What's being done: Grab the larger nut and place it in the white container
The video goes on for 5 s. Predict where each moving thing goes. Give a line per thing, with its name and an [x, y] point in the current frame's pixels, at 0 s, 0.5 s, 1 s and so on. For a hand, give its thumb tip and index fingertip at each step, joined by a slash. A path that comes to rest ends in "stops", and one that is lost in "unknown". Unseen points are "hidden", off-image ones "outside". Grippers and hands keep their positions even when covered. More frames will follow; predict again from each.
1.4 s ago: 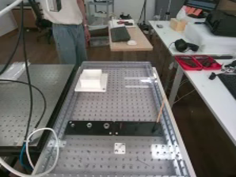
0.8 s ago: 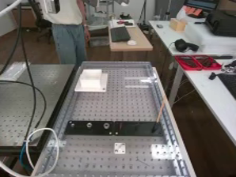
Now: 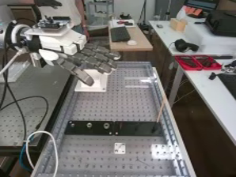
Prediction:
five-fingered robot hand: [92, 59]/[119, 57] [84, 93]/[102, 95] [83, 109]/[96, 109] [85, 118]/[95, 118] [86, 121]/[95, 119] [87, 121]/[94, 119] [87, 122]/[93, 121] [87, 123]/[93, 122] [88, 123]/[94, 123] [92, 109]/[98, 108] [97, 83]/[105, 80]
human hand in black glove on the left: [56, 7]/[62, 4] [54, 20]/[62, 19] [56, 28]/[63, 27] [56, 31]/[64, 31] [57, 33]/[64, 33] [57, 34]/[64, 34] [57, 34]/[64, 34] [57, 35]/[64, 35] [58, 36]/[65, 36] [61, 26]/[68, 23] [64, 15]/[71, 12]

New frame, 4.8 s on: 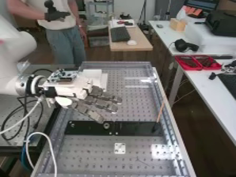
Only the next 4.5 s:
five-fingered robot hand: [94, 99]/[101, 97] [102, 58]/[109, 54] [99, 63]/[106, 59] [95, 68]/[104, 64] [95, 64]/[107, 59] [102, 45]/[119, 39] [108, 25]/[130, 18] [111, 18]/[134, 12] [107, 16]/[130, 10] [101, 13]/[124, 7]
human hand in black glove on the left: [63, 18]/[70, 14] [66, 12]/[72, 9] [65, 15]/[71, 12] [64, 17]/[70, 15] [63, 19]/[70, 17] outside outside outside outside outside

